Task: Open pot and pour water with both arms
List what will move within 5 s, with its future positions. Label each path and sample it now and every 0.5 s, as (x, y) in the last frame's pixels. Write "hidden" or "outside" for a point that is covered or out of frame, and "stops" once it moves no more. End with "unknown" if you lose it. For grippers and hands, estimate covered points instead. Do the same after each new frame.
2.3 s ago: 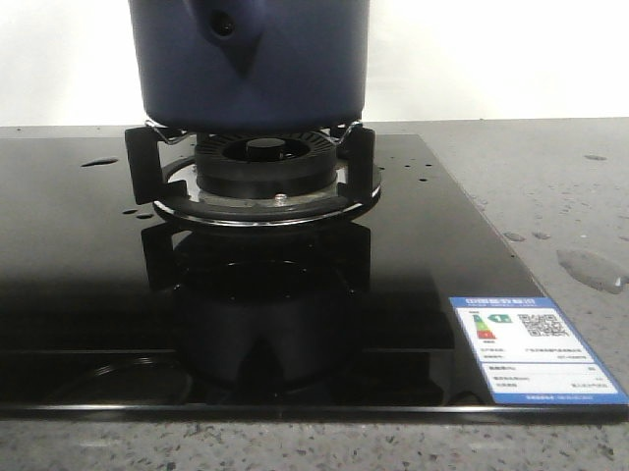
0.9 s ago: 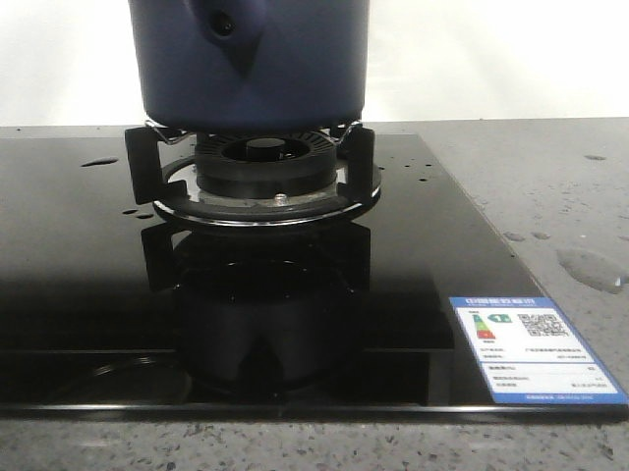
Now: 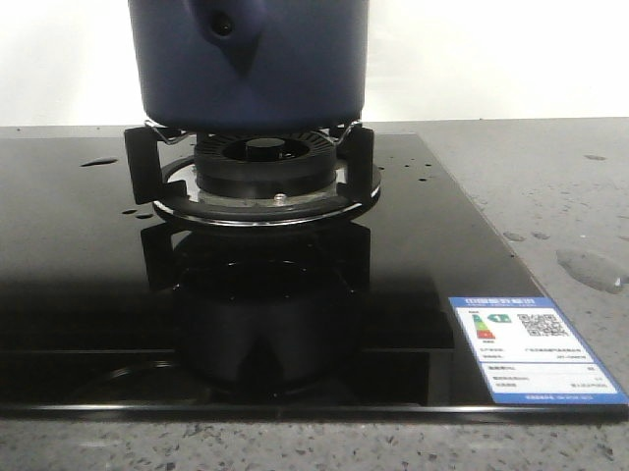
light blue bowl: hidden hidden (592, 116) (591, 130) (590, 149) stops

